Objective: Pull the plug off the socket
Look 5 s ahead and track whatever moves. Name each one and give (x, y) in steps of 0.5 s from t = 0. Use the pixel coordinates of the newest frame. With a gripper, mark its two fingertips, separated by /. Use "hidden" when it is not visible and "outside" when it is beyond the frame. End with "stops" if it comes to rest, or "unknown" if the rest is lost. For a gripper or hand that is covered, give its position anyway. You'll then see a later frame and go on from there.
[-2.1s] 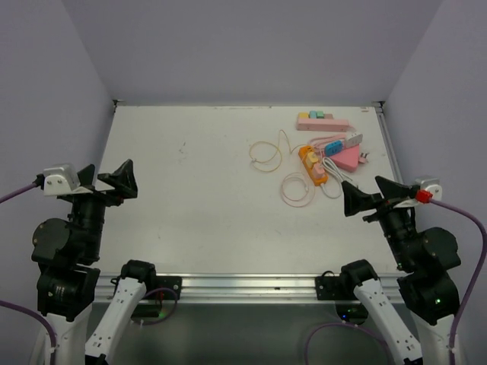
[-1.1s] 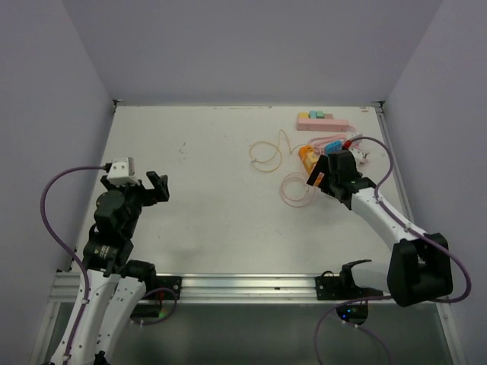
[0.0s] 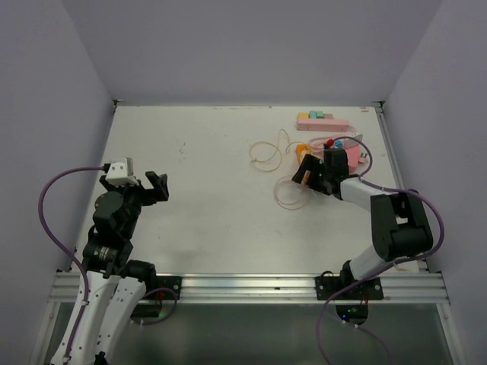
orange power strip: (306, 164) (273, 183) (243, 196) (240, 197) (240, 197) (240, 197) (241, 198) (241, 198) (241, 198) (239, 195) (238, 194)
yellow charger plug: (304, 157) (267, 176) hidden (237, 189) (237, 189) hidden hidden hidden hidden hidden (234, 186)
robot's left gripper: (137, 176)/(165, 174) (137, 176)/(166, 174) (138, 176)/(166, 174) (152, 177)/(178, 177) (186, 188)/(209, 190) (214, 195)/(237, 201) (222, 199)/(241, 206) (225, 199)/(238, 203) (229, 201)/(237, 203) (231, 185)/(239, 186) (177, 159)/(185, 158)
robot's right gripper: (292, 179)/(311, 186) (243, 206)/(263, 207) (210, 226)/(234, 221) (247, 201)/(266, 201) (254, 194)/(263, 196) (244, 194)/(251, 197) (243, 196)/(248, 199) stops

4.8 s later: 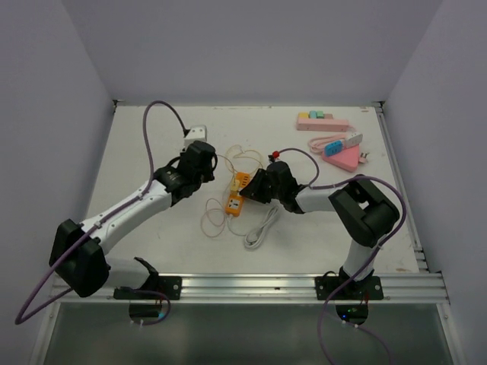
orange power strip: (238, 194) (238, 194) (237, 194) (237, 194) (237, 194) (237, 194) (238, 194) (238, 196) (238, 197) (232, 194) (225, 190)
robot's left gripper: (201, 169)/(209, 169) (127, 135)/(135, 132) (105, 127)/(113, 122) (152, 177)/(158, 173) (158, 190)/(173, 179) (146, 185)/(168, 173) (201, 191)/(226, 192) (221, 183)/(244, 186) (230, 185)/(237, 186) (227, 185)/(233, 186) (218, 181)/(224, 181)
robot's right gripper: (242, 194)/(246, 195) (242, 193)/(247, 195) (242, 193)/(247, 195) (241, 193)/(246, 195) (240, 193)/(246, 195) (240, 194)/(246, 196) (241, 196)/(246, 198) (240, 198)/(245, 200) (239, 199)/(243, 201) (237, 199)/(241, 201) (231, 194)/(236, 196)

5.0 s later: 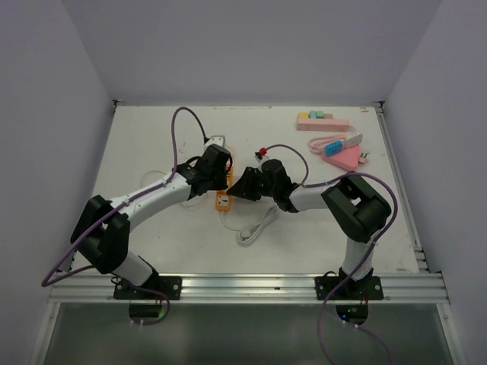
orange power strip: (224, 189) (229, 195) (231, 196) (231, 195) (232, 195) (233, 195) (236, 195) (241, 194) stops
robot's left gripper: (217, 181)/(224, 181) (221, 187)/(227, 187) (225, 188)/(231, 188) (224, 187)/(230, 188) (225, 188)/(231, 189) (224, 188)/(229, 188) (220, 175)/(226, 175) (176, 162)/(181, 159) (165, 158)/(170, 155) (151, 157)/(170, 144) (131, 139)/(156, 128)
robot's right gripper: (231, 194)/(235, 195) (233, 199)/(239, 201) (235, 200)/(241, 202) (234, 198)/(242, 201) (235, 198)/(240, 201) (236, 199)/(239, 201) (240, 199)/(242, 199) (247, 197)/(248, 198) (253, 202)/(258, 203) (261, 200)/(275, 200) (276, 205)/(298, 206)

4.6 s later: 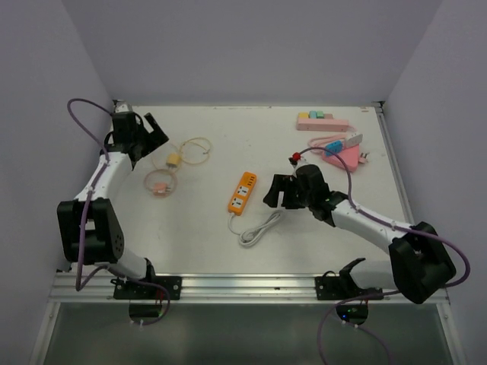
orange power strip: (242, 193) (242, 193) (242, 193) (228, 175) (213, 156) (206, 148) stops
pink triangular socket: (345, 157) (345, 157) (345, 157) (345, 157) (345, 157) (345, 157) (345, 157) (345, 157) (341, 156) (331, 153) (291, 175)
blue plug adapter: (333, 148) (333, 148) (333, 148) (333, 148) (333, 148) (333, 148) (333, 148) (333, 148) (329, 147) (319, 143) (278, 168)
white plug adapter: (353, 139) (353, 139) (353, 139) (353, 139) (353, 139) (353, 139) (353, 139) (353, 139) (349, 138) (340, 137) (296, 157)
robot's left gripper: (146, 151)/(167, 137) (132, 148)/(159, 139) (139, 180)/(167, 175) (136, 180)/(163, 174) stops
robot's right gripper: (265, 199)/(283, 200) (276, 208)/(298, 209) (259, 232)/(279, 230) (230, 206)/(240, 205) (197, 179)/(213, 173) (242, 145)/(265, 141) (334, 144)/(351, 159) (352, 147)/(363, 164) (346, 151)/(354, 165) (337, 157)/(340, 163) (295, 175)/(300, 178)

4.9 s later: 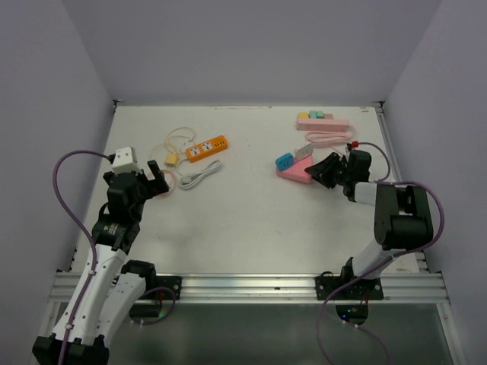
pink triangular socket: (298, 169) (266, 197) (254, 216) (254, 220) (254, 220) stops
blue plug adapter: (285, 161) (253, 194) (241, 215) (241, 220) (241, 220) (239, 222) (239, 223) (239, 223) hidden hidden (231, 217)
white plug adapter: (304, 151) (267, 177) (252, 195) (252, 199) (252, 199) (250, 200) (251, 201) hidden hidden hidden (250, 198)
robot's left gripper: (134, 180)/(162, 173) (147, 179)/(174, 175) (153, 180)/(179, 177) (155, 180)/(181, 178) (155, 180)/(181, 178) (158, 180)/(184, 179) (198, 195)/(219, 201) (236, 208)/(256, 223) (237, 215)/(250, 225) (242, 221)/(245, 223) (236, 213)/(239, 214)
robot's right gripper: (307, 170)/(311, 174) (268, 198)/(272, 200) (263, 216)/(272, 218) (261, 208)/(274, 210) (257, 207)/(267, 209) (259, 215)/(264, 216) stops

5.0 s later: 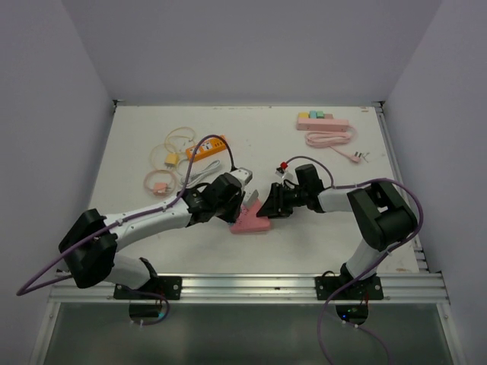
blue plug adapter: (231, 217) (209, 198) (175, 194) (172, 194) (173, 195) (173, 195) hidden (169, 189) (169, 189) (169, 189) hidden
robot's left gripper: (236, 213)/(239, 214) (218, 194)/(222, 195) (173, 190)/(176, 188) (167, 190)/(172, 185) (157, 194)/(175, 180) (191, 189)/(213, 186) (238, 189)/(262, 197) (242, 198)/(257, 204) (248, 201)/(252, 203) (245, 200)/(248, 201) (227, 182)/(231, 183)

